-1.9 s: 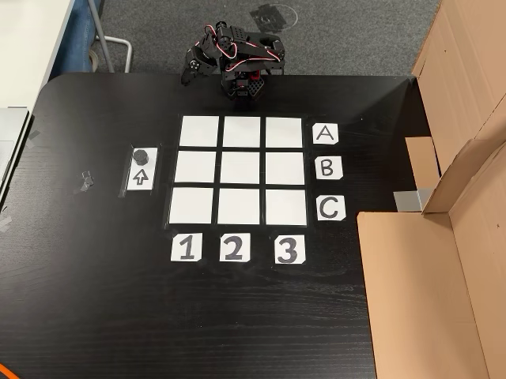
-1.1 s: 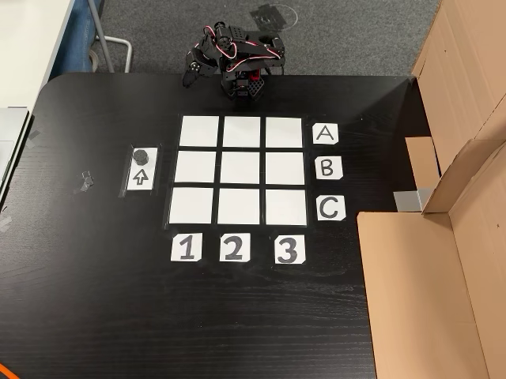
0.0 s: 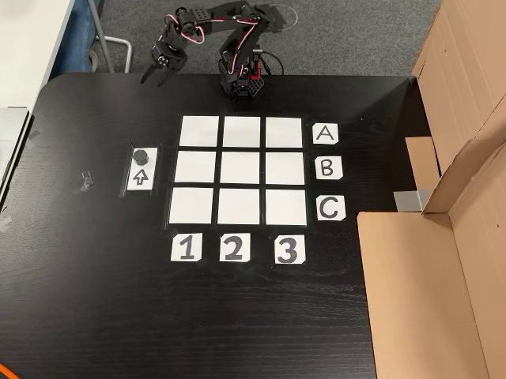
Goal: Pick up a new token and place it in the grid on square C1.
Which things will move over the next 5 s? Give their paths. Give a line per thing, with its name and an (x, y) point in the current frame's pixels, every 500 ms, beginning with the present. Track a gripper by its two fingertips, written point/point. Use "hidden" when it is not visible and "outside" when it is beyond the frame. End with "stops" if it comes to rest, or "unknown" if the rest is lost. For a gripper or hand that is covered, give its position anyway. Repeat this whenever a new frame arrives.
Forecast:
dark round token: (141, 157) (141, 157) (141, 157) (141, 157) (141, 157) (141, 157) (141, 157) (141, 157) (141, 157) (139, 151) (136, 146)
gripper: (156, 87)/(143, 85) (144, 97)/(123, 97) (139, 117)/(115, 124) (146, 128)/(120, 140) (147, 136)/(119, 152) (154, 142)/(126, 163) (155, 148)/(127, 171) (156, 152)/(137, 168) (154, 151)/(132, 166) (154, 152)/(145, 157) (148, 149)/(139, 154)

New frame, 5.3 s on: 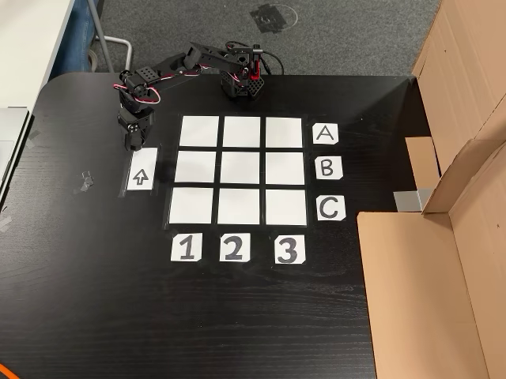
dark round token: (135, 142) (145, 152) (160, 165) (170, 177) (178, 187) (182, 195) (182, 201) stops
gripper: (141, 144)/(131, 148) (153, 152)/(144, 158) (165, 166)/(158, 172) (174, 180)/(168, 187) (183, 187)/(177, 195) (187, 193)/(182, 200) (188, 194)/(180, 206) (186, 187)/(173, 204) (176, 167)/(159, 181) (149, 121)/(128, 124) (138, 82)/(113, 77)

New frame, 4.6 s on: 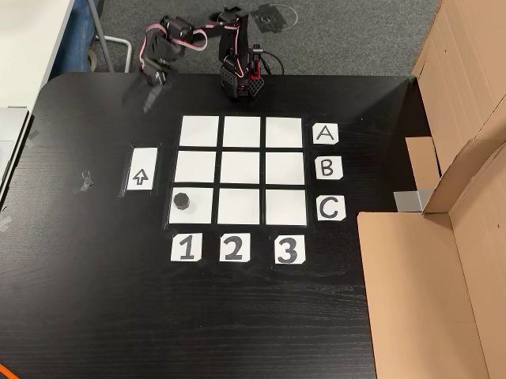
gripper: (146, 114)/(124, 115) (139, 77)/(113, 70) (153, 67)/(135, 61) (172, 76)/(172, 76) (180, 83)/(180, 83) stops

